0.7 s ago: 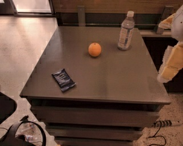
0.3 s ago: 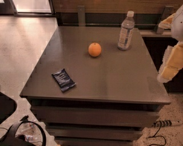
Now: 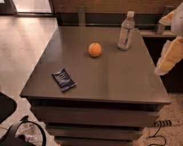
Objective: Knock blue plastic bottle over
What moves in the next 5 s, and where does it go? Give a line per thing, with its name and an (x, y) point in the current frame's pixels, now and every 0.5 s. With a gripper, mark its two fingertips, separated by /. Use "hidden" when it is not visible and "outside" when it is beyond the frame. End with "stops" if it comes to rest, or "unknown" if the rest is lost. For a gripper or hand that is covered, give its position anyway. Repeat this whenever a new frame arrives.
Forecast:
robot gripper: (158, 73)/(160, 22) (154, 61)/(164, 17) (146, 53)/(160, 16) (137, 47)/(152, 17) (130, 43)/(146, 21) (128, 42)/(144, 23) (126, 40)/(142, 23) (124, 38)/(138, 23) (124, 34)/(132, 26) (123, 34)/(130, 27) (123, 34)/(129, 27)

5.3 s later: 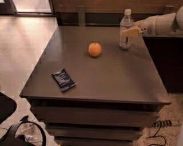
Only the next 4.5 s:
clear plastic bottle with blue label: (126, 31) (131, 27) (134, 26) (137, 29) (137, 34) (137, 40) (135, 44) (132, 46) stops
robot gripper: (122, 33)/(129, 27) (127, 30)/(132, 24) (130, 29)/(134, 23) (132, 33)/(137, 26) (132, 38)/(136, 31) (132, 43)/(135, 36) (130, 47)/(133, 40) (127, 49)/(130, 41) (126, 49)/(129, 42) (126, 49)/(130, 40)

